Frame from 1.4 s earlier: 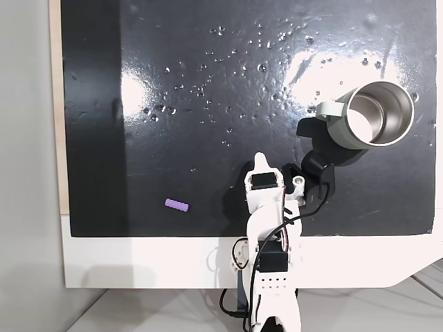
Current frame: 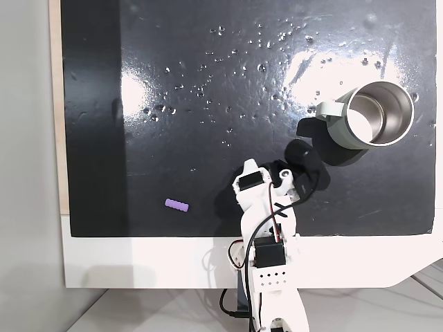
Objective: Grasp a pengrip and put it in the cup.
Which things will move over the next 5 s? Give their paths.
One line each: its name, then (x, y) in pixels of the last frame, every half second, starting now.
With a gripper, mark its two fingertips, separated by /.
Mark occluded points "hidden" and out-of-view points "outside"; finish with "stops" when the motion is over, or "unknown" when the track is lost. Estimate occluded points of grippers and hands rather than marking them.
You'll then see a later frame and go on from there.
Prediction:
gripper: (258, 160)/(258, 160) (233, 162)/(233, 162) (205, 162)/(205, 162) (186, 176)/(186, 176) (187, 184)/(177, 182) (184, 181)/(165, 189) (190, 184)/(176, 199) (181, 188)/(169, 205) (180, 193)/(178, 197) (176, 186)/(176, 187) (196, 138)/(195, 138)

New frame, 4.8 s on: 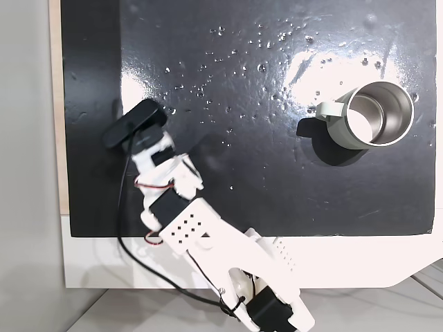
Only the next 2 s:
purple pen grip: hidden hidden (355, 123) (367, 123) hidden
gripper: (172, 161)/(172, 161) (257, 104)/(256, 103) (352, 100)/(352, 100) (385, 111)/(385, 110) (388, 114)/(381, 99)

